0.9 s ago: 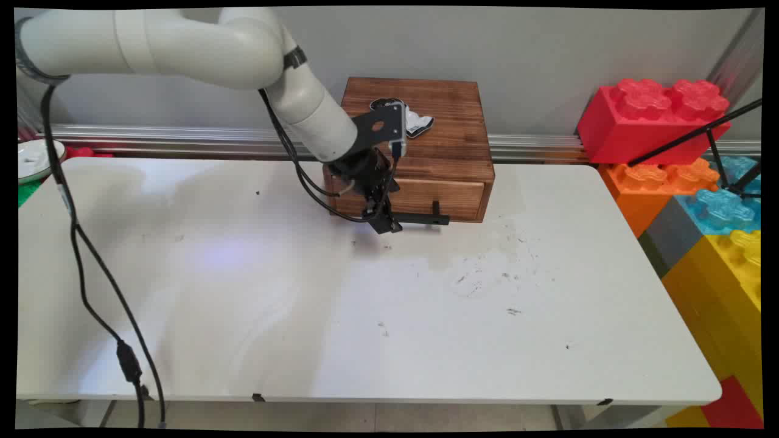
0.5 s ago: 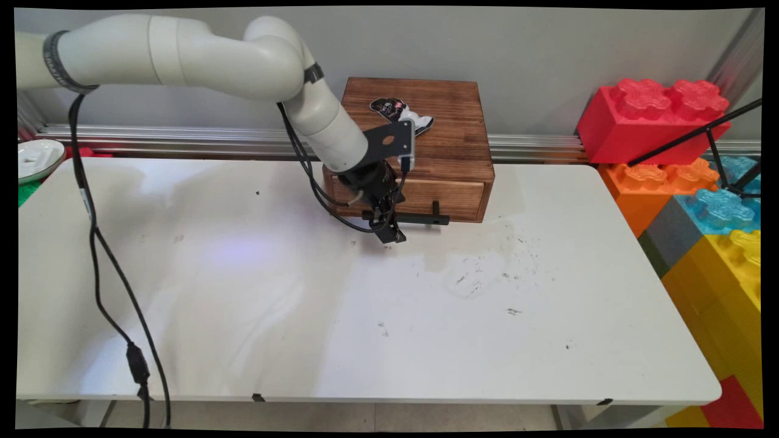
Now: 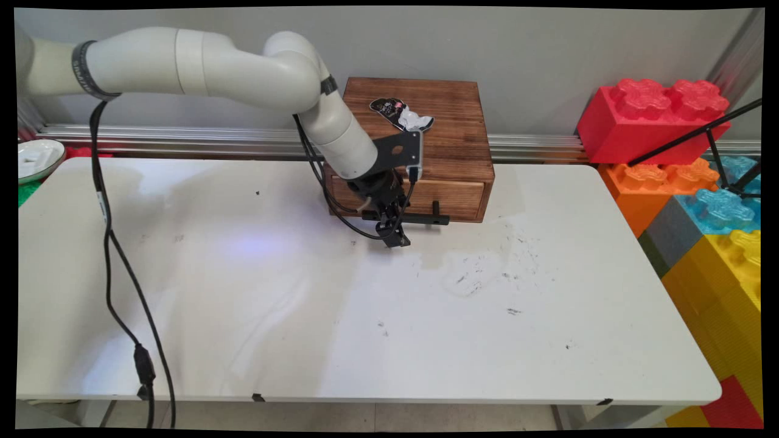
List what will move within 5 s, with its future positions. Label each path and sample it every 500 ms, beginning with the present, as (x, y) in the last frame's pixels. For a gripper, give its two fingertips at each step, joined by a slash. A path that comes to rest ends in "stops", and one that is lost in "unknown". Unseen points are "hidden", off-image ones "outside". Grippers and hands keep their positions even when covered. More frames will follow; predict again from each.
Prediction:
wooden drawer with black handle: (409, 163) (409, 163) (409, 163) (409, 165) (409, 171) (409, 179) (408, 191) (408, 203) (408, 217) (408, 231) (408, 242)
black robot gripper: (405, 245)/(402, 207) (405, 248)/(403, 210) (403, 254)/(402, 215) (403, 260)/(402, 220) (403, 271)/(402, 229) (403, 287)/(401, 241) (402, 306)/(401, 258) (401, 325)/(400, 275) (399, 346)/(398, 295) (398, 368)/(397, 315) (398, 386)/(397, 331)

